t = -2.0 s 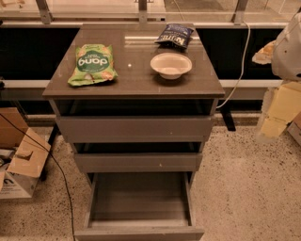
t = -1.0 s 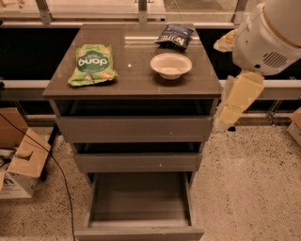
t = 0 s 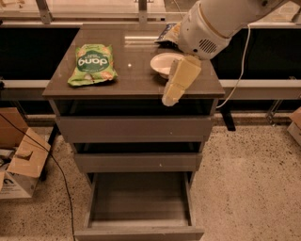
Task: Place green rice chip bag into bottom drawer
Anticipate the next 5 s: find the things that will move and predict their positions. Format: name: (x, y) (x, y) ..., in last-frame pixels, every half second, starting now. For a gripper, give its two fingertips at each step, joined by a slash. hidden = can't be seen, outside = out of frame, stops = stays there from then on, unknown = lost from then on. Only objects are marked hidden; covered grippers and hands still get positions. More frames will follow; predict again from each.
green rice chip bag: (93, 65) (93, 65) (93, 65) (93, 65) (93, 65) (93, 65) (93, 65) (93, 65) (92, 64) (91, 64) (91, 58)
robot gripper with yellow fingers: (167, 104)/(165, 38) (160, 104)/(160, 40) (140, 104)/(148, 46) (128, 100)/(138, 48) (119, 93)/(131, 48) (109, 90)/(123, 46) (98, 87)/(114, 45) (93, 83)/(109, 47) (87, 80)/(104, 48) (83, 76)/(99, 50) (86, 63)/(95, 48)

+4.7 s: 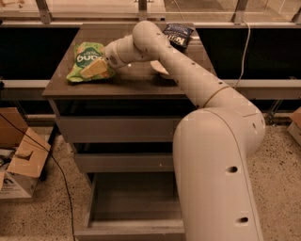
green rice chip bag: (90, 63) (92, 56) (92, 52) (92, 50) (91, 48) (79, 75) (97, 121) (127, 165) (141, 174) (139, 175) (143, 179)
robot gripper with yellow fingers: (83, 75)/(98, 50) (88, 56)/(94, 47) (90, 49)/(94, 44) (92, 47)/(95, 41) (94, 45)/(97, 38) (86, 73)/(89, 65) (108, 121)/(111, 111) (139, 164)/(141, 156) (149, 171)/(151, 165) (145, 170)/(148, 165) (147, 174)/(150, 169)

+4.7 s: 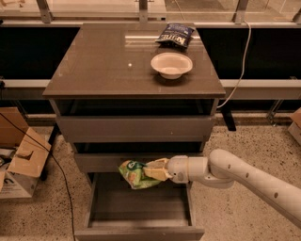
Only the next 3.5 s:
green rice chip bag: (139, 175) (145, 181) (150, 188) (156, 194) (160, 201) (164, 207) (164, 209) (162, 210)
robot gripper with yellow fingers: (144, 169)/(146, 165) (149, 176)/(152, 172) (154, 183)/(157, 179) (159, 189)/(161, 185) (163, 196)/(165, 193) (166, 203)/(168, 200) (165, 206)/(167, 203) (162, 208)/(165, 205)

